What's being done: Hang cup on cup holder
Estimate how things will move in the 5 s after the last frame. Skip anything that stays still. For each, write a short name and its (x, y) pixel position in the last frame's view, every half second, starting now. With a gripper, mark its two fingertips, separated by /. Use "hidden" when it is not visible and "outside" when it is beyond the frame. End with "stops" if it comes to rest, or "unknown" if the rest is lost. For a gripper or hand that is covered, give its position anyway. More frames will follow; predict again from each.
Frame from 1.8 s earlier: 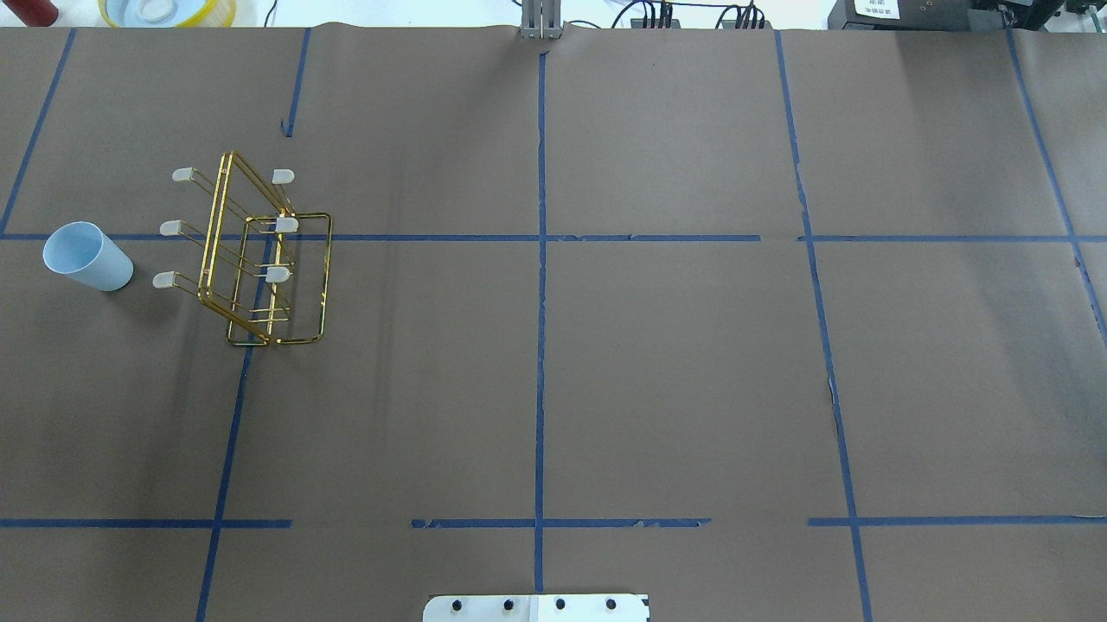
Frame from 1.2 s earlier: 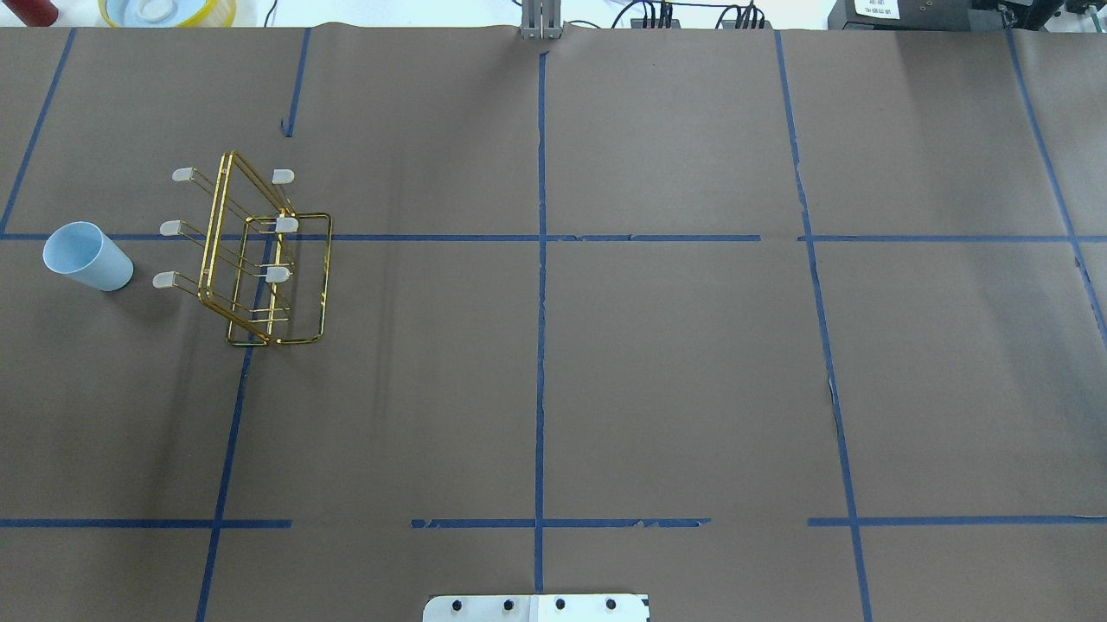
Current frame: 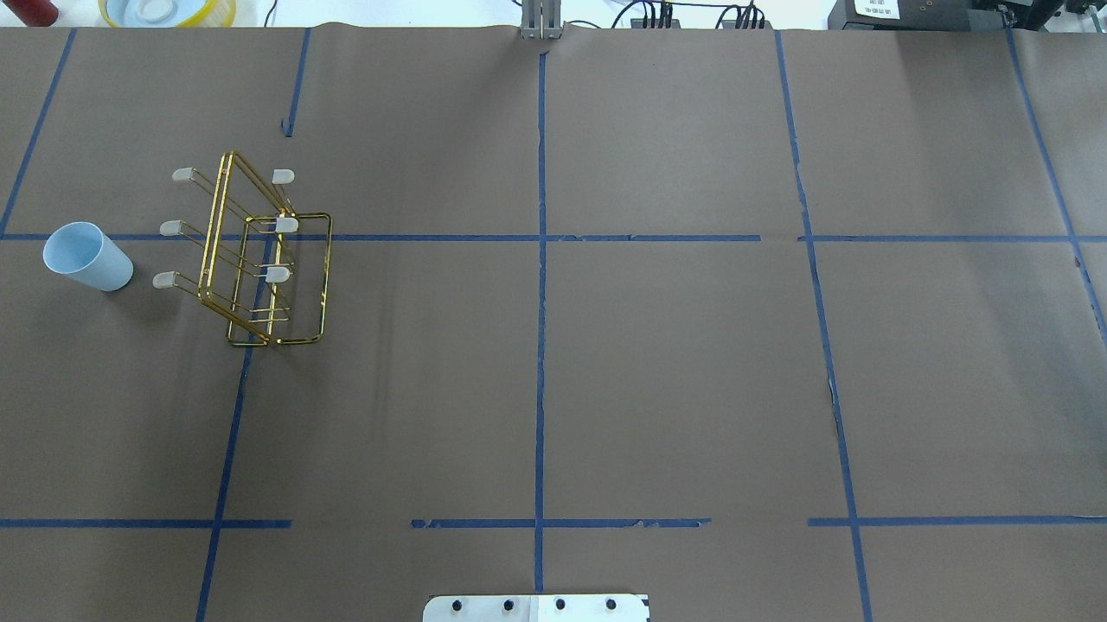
robot's left gripper: outside outside outside/(58, 262) (36, 315)/(104, 295) (32, 312)/(97, 287) (20, 288)/(85, 263) (37, 285)/(102, 262) (44, 280)/(109, 258) (62, 275)/(124, 253) stops

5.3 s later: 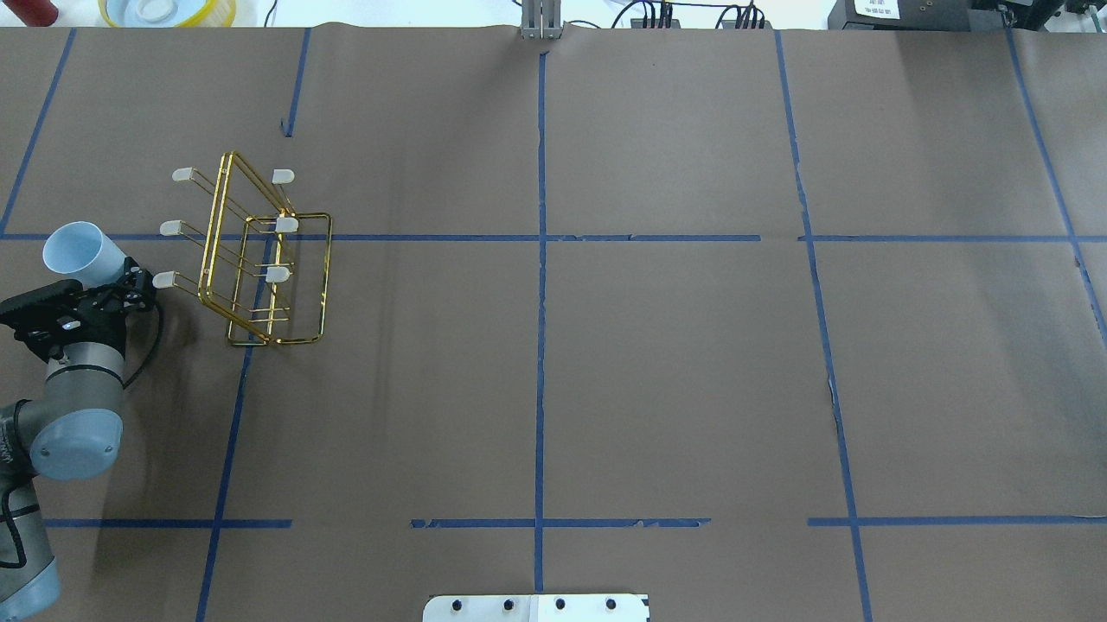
light blue cup: (88, 256) (84, 254) (83, 254) (74, 245) (56, 224) (36, 200) (15, 176) (4, 154) (10, 134) hidden hidden
robot's left gripper: (68, 279)/(131, 259) (63, 275)/(125, 254) (63, 266)/(126, 244) (62, 255)/(114, 237) (37, 224)/(81, 207) outside/(31, 185) outside/(1, 144) outside (22, 145)/outside (25, 139)/outside (13, 153)/outside

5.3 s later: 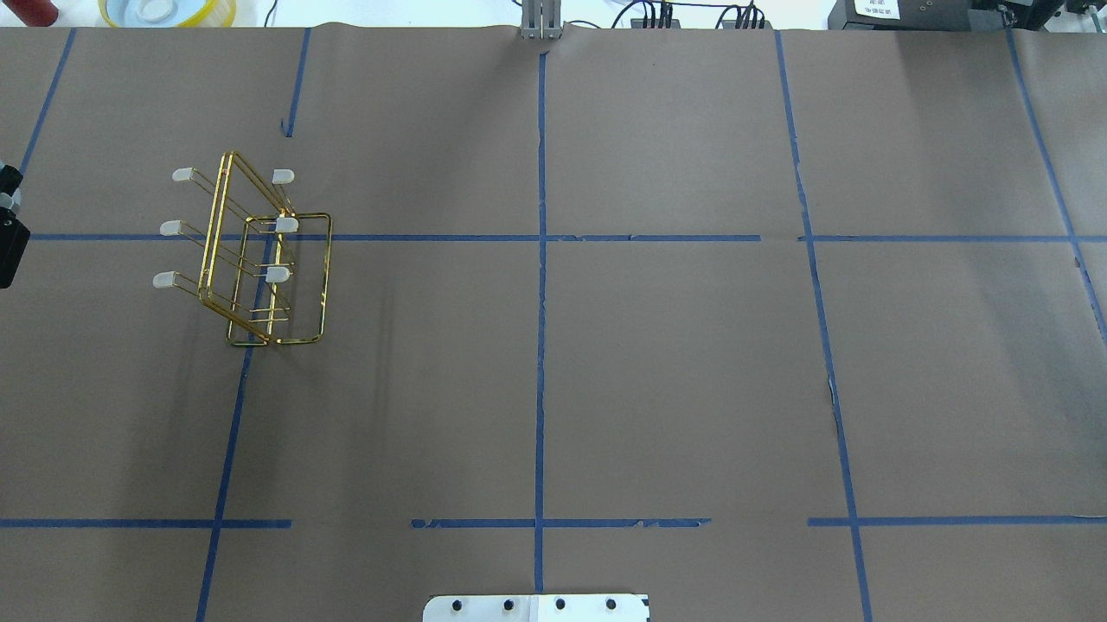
light blue cup: hidden hidden (105, 244) (123, 247) (132, 251) (137, 254) (142, 257) (147, 261) (166, 275) (187, 290) (187, 290)
robot's left gripper: (10, 169)/outside (54, 195)/outside (127, 226)/(64, 215) (165, 237)/(105, 228) (174, 242)/(116, 234) (179, 244)/(121, 235) (185, 247)/(128, 238) (187, 249)/(130, 240) (194, 256)/(115, 243) (184, 244)/(102, 232) (168, 240)/(74, 212)

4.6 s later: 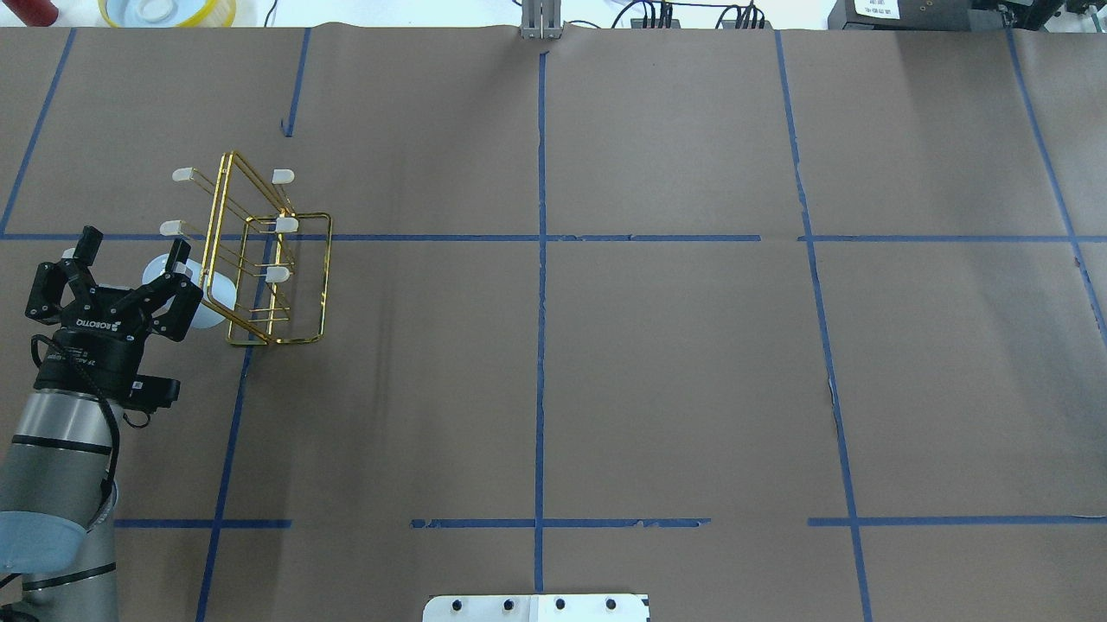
robot's left gripper: (181, 243)/(97, 230) (163, 236)/(68, 206) (104, 201)/(2, 147) (41, 203)/outside outside outside outside outside outside outside outside

